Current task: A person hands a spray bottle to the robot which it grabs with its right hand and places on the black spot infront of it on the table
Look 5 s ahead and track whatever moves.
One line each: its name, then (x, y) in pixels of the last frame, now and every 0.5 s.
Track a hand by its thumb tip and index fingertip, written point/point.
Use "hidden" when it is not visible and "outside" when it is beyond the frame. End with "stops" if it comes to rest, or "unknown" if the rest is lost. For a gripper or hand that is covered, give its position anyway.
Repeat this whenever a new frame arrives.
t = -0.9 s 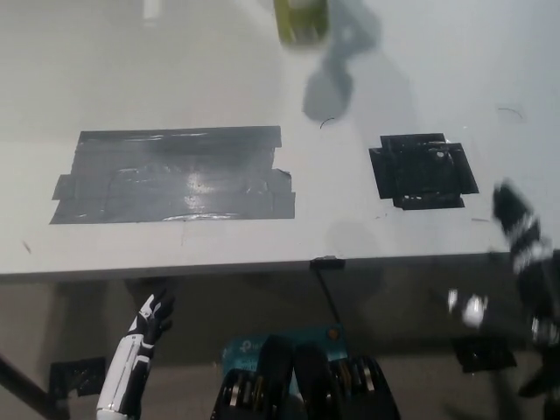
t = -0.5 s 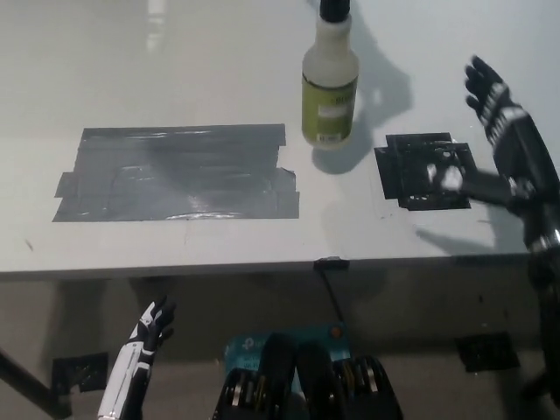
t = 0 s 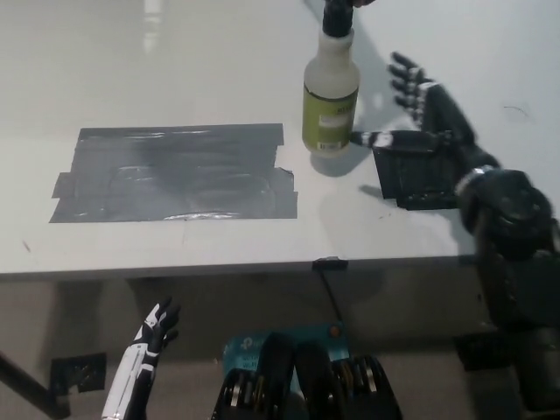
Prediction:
spray bottle with green label: (333, 81) (326, 82) (324, 79) (312, 71) (333, 66) (447, 50) (443, 91) (431, 113) (425, 117) stops
left robot hand: (177, 333)/(170, 297) (178, 333)/(171, 297) (178, 332)/(172, 296) (179, 332)/(172, 296) (181, 320)/(174, 286) stops
right robot hand: (351, 137)/(393, 54) (299, 140)/(345, 80) (293, 133)/(339, 74) (276, 100)/(313, 68) (293, 88)/(333, 67) (406, 60)/(452, 52) (400, 108)/(443, 98) (389, 134)/(431, 119) (383, 166)/(430, 130) (405, 198)/(453, 130) (477, 240)/(525, 153)
human hand: (357, 4)/(346, 1) (352, 9)/(339, 3) (347, 10)/(334, 3) (343, 5)/(331, 1) outside outside outside outside outside outside outside

